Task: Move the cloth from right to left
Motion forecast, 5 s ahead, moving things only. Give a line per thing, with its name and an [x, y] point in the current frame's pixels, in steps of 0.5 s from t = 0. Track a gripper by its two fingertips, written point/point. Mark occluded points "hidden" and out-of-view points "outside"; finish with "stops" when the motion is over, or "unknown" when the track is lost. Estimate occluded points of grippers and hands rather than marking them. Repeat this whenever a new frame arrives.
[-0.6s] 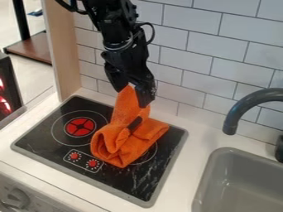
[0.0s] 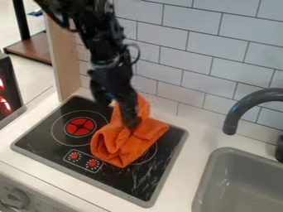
orange cloth: [128, 131] [128, 132] [129, 132] [126, 128] [121, 120] [100, 124] [78, 127] [69, 132] [68, 137] [67, 141] [66, 144]
black robot gripper: [103, 104]/[131, 128] [101, 123]/[127, 144] [100, 143]/[123, 159] [99, 139]/[120, 154] [96, 133]/[116, 145] [74, 141]/[95, 154] [53, 149]/[75, 164] [44, 147]/[67, 162] [45, 139]/[69, 153] [45, 130]/[71, 144] [46, 124]/[72, 139]

